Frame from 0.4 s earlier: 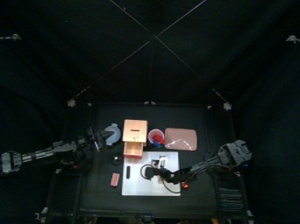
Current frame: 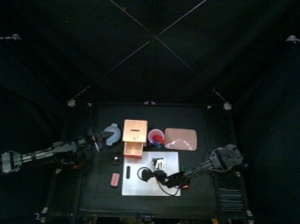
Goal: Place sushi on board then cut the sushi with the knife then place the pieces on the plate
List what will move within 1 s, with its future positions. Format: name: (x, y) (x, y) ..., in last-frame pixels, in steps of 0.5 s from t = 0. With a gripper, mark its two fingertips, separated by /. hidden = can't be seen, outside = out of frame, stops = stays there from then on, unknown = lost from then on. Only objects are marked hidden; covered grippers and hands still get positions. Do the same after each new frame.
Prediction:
dark green sushi roll: (155, 167) (154, 173) (154, 173)
right gripper: (154, 159)/(162, 159) (158, 169)/(163, 168) (178, 139)/(183, 141)

